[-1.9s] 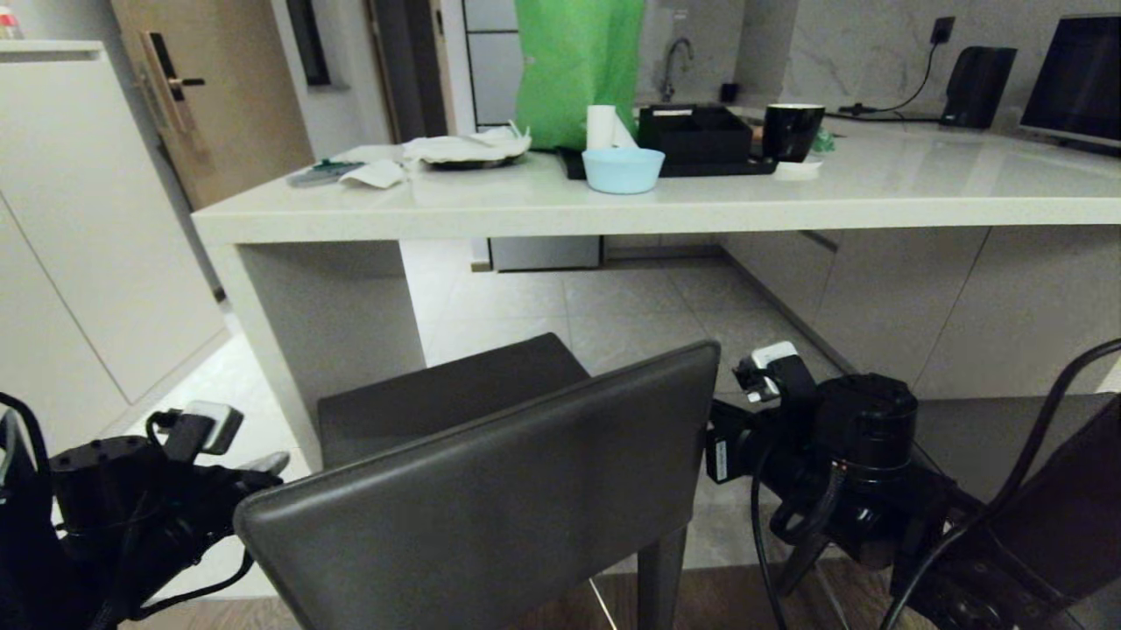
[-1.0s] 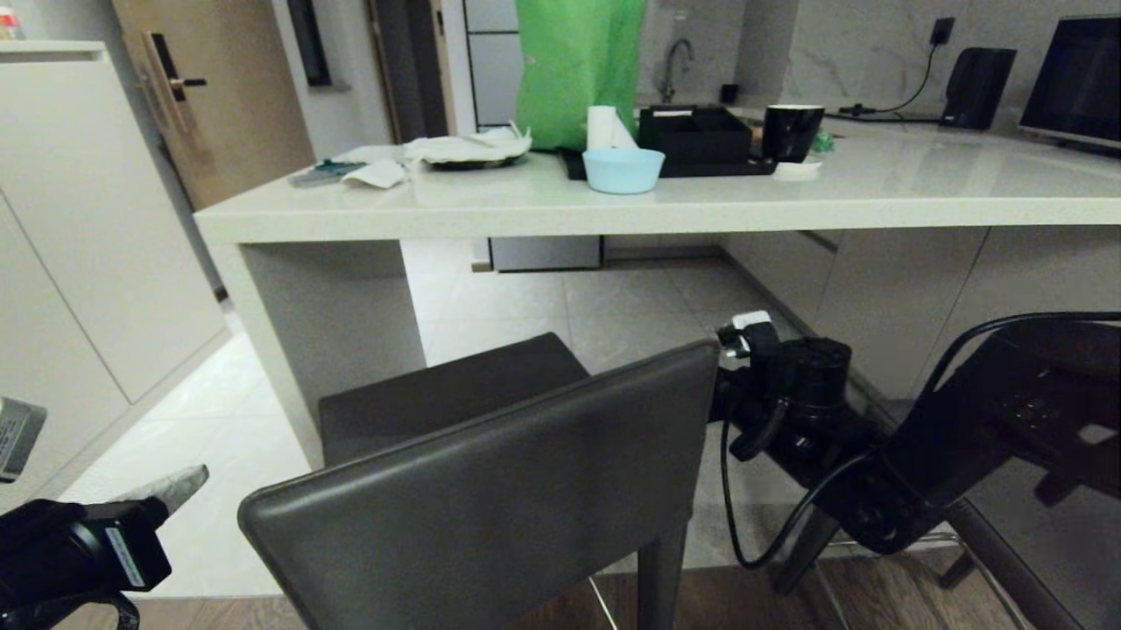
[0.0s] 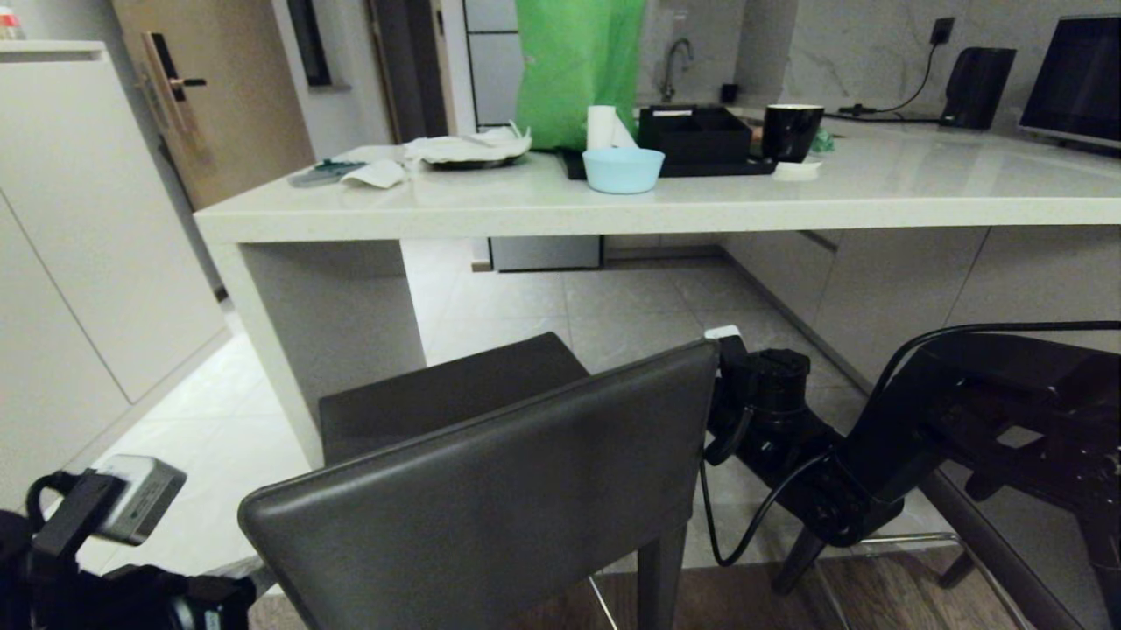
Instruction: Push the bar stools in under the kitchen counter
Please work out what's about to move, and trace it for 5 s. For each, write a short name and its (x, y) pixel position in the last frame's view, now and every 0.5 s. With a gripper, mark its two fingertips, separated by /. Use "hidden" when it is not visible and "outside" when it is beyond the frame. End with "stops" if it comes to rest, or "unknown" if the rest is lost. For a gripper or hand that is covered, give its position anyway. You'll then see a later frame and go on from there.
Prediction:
dark grey bar stool: (494, 490) (510, 476) (507, 470) (516, 468) stops
dark grey bar stool: (1016, 511) (1016, 511) (1016, 511) (1016, 511) (1016, 511) (1016, 511) (1016, 511) (1016, 511) (1018, 518) (1028, 546) (1040, 575)
robot's left gripper: (307, 535)/(310, 535) (361, 472)/(364, 472) (366, 439)/(368, 439) (367, 415)/(370, 414) (362, 408)/(365, 408) (342, 425)/(346, 425) (338, 447)/(341, 447) (354, 435)/(357, 435) (368, 416)/(370, 416) stops
robot's right gripper: (684, 357)/(685, 356) (684, 357)/(685, 357) (670, 375)/(671, 375) (679, 365)/(680, 365) (707, 360)/(708, 359) (722, 369)/(724, 369) (724, 370)/(726, 370) (713, 378)/(714, 377) (702, 373)/(703, 372) stops

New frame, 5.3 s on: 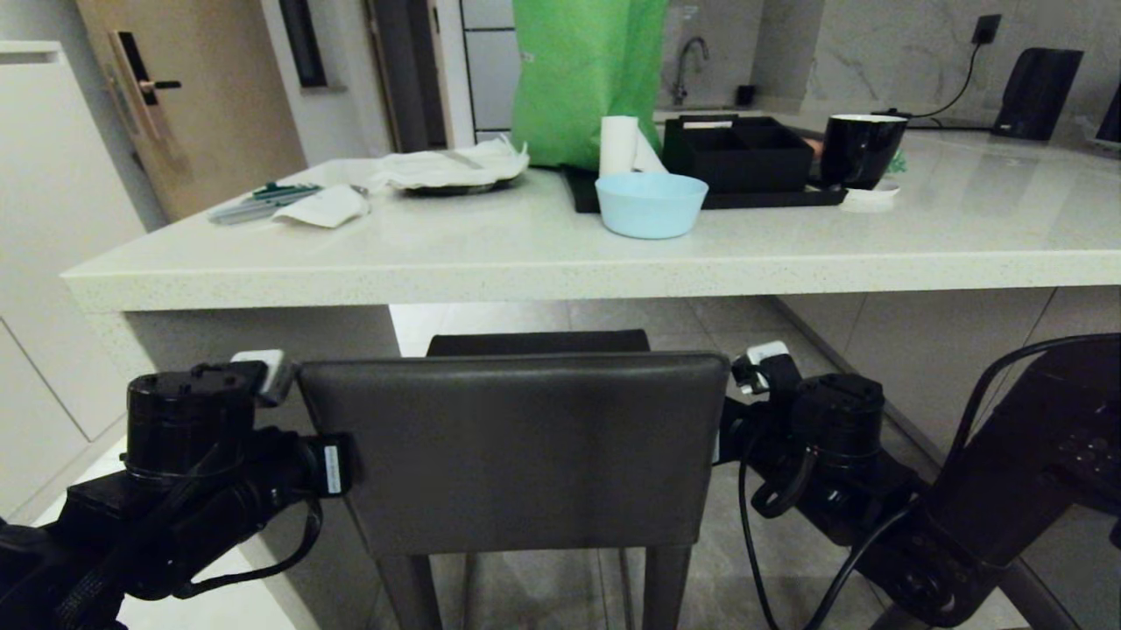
dark grey bar stool: (520, 467) (520, 471) (520, 471) (521, 465) (524, 432) (525, 418) stops
dark grey bar stool: (1044, 586) (1044, 586) (1044, 586) (1041, 582) (1029, 552) (1022, 534) (1019, 525) stops
robot's left gripper: (365, 421)/(367, 421) (332, 442)/(335, 442) (265, 481)/(268, 481) (213, 520)/(216, 521) (175, 511)/(178, 512) (103, 491)/(107, 491) outside outside outside outside outside
robot's right gripper: (701, 381)/(703, 381) (734, 360)/(736, 360) (835, 350)/(836, 349) (892, 372)/(894, 372) (910, 370)/(912, 369) (973, 338)/(975, 338) outside outside outside outside outside

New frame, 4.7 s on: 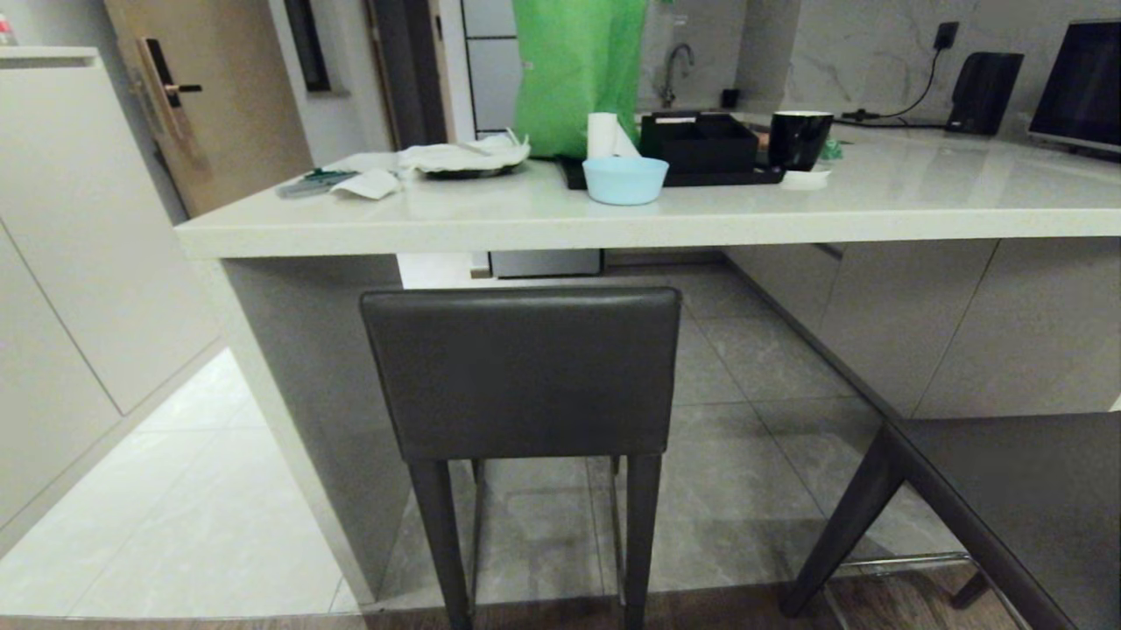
dark grey bar stool: (526, 411) (526, 411) (527, 387) (529, 361) (560, 338) (557, 338) (514, 338) (468, 337) (421, 336) (376, 336) (331, 336)
dark grey bar stool: (1019, 525) (1019, 525) (1001, 501) (982, 474) (981, 455) (978, 455) (958, 459) (934, 462) (905, 466) (863, 467) (802, 469)

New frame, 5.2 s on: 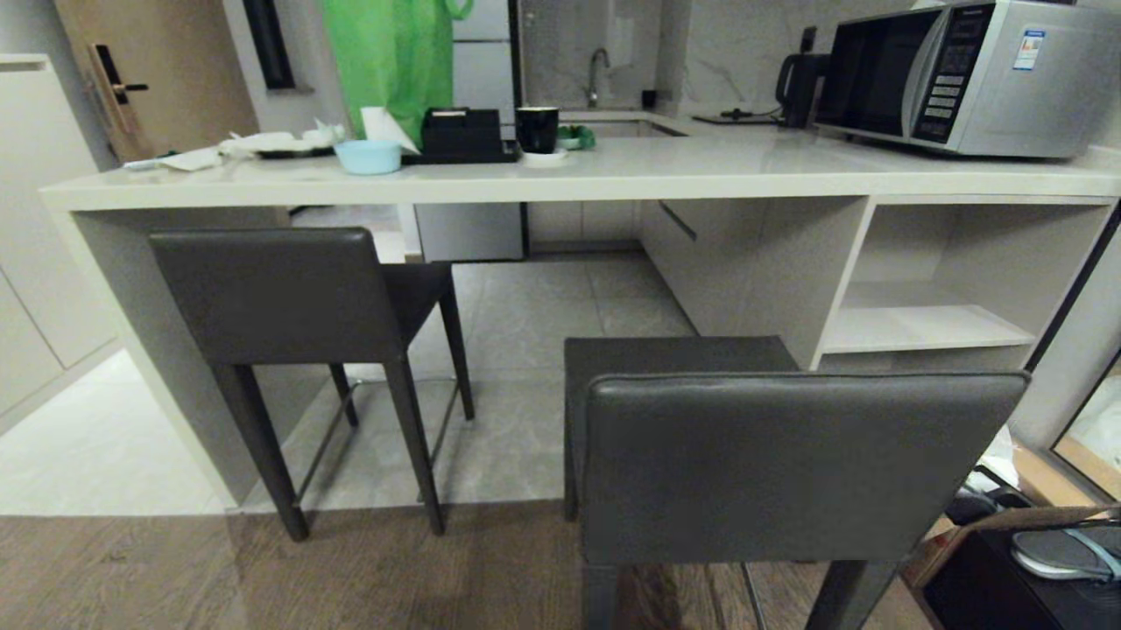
dark grey bar stool: (314, 336) (274, 338) (230, 341) (223, 340) stops
dark grey bar stool: (774, 471) (676, 474) (574, 477) (559, 477) stops
robot's left gripper: outside outside outside outside (68, 584)/(71, 586) (350, 472)/(353, 473) (419, 491)/(421, 492) (421, 503)/(423, 504) (336, 505)/(338, 506) (345, 431)/(348, 432) (409, 438)/(411, 438)
robot's right gripper: outside outside outside outside outside (802, 454)/(804, 452) (713, 458)/(715, 457) (718, 475)/(719, 474) (791, 456)/(792, 456) (756, 395)/(758, 394) (730, 400)/(732, 399)

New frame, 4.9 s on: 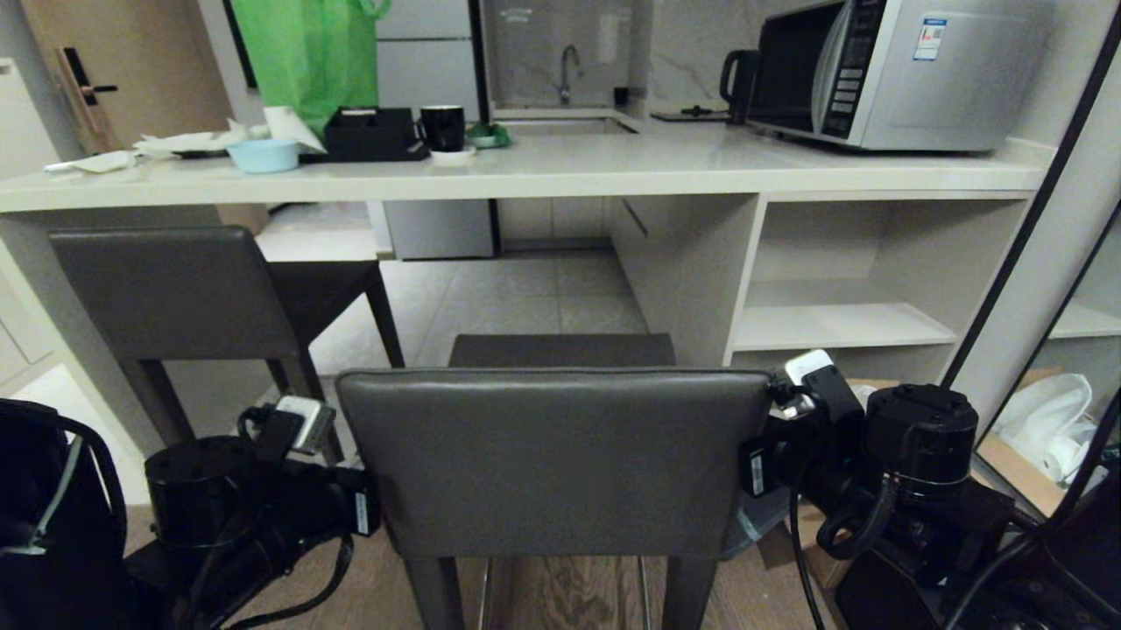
dark grey bar stool: (221, 336) (219, 340) (191, 358) (165, 375) (156, 378) (153, 376) (151, 374) (145, 381) (131, 400) (129, 425) (127, 450)
dark grey bar stool: (557, 474) (555, 475) (554, 475) (554, 467) (553, 461) (551, 456) (543, 453) (527, 451) stops
robot's left gripper: (405, 439)/(407, 440) (413, 442)/(415, 443) (413, 451)/(415, 452) (415, 445)/(417, 446) (415, 450)/(417, 451) (458, 419)/(461, 419) (398, 443)/(400, 444) (394, 423)/(397, 423) stops
robot's right gripper: (731, 399)/(732, 398) (723, 402)/(724, 401) (713, 406)/(714, 406) (711, 405)/(712, 404) (715, 416)/(716, 415) (722, 427)/(724, 427) (697, 403)/(698, 402) (685, 400)/(686, 399) stops

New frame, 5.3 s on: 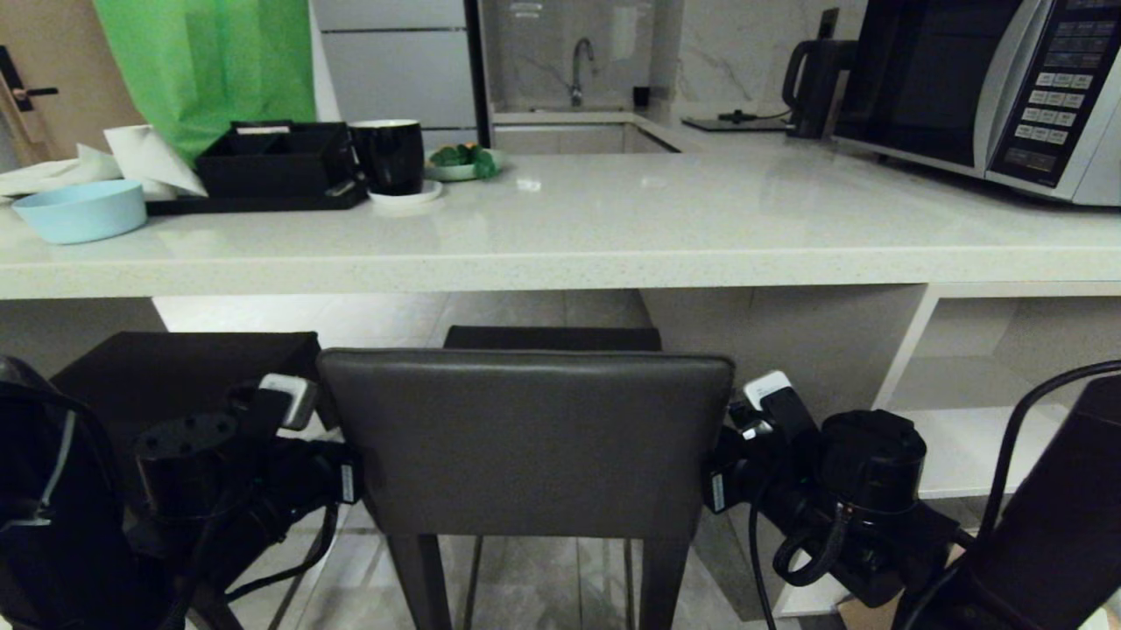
robot's left gripper: (377, 411)/(380, 411) (298, 418)/(301, 418) (186, 394)/(189, 394) outside outside outside outside outside stops
robot's right gripper: (699, 403)/(701, 402) (782, 382)/(784, 381) (954, 337)/(956, 337) outside outside outside outside outside stops

